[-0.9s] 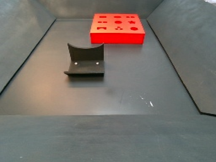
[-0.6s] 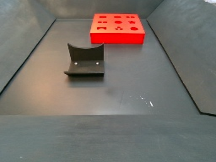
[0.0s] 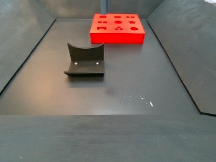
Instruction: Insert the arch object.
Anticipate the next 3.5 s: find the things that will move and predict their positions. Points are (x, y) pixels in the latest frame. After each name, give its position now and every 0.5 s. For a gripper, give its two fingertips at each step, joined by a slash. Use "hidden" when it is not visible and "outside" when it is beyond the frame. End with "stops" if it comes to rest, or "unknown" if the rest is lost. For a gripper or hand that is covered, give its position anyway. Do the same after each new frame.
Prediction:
blue-grey arch peg: (105, 1) (104, 10) (103, 10) (100, 11) (100, 13) (101, 15) (102, 17) (102, 22)
robot gripper: outside (106, 10)/(102, 8) (105, 10)/(102, 8) (100, 11)/(99, 9) (100, 12)/(100, 10) (100, 14)/(101, 12) (101, 16)/(101, 14) (102, 22)/(102, 20)

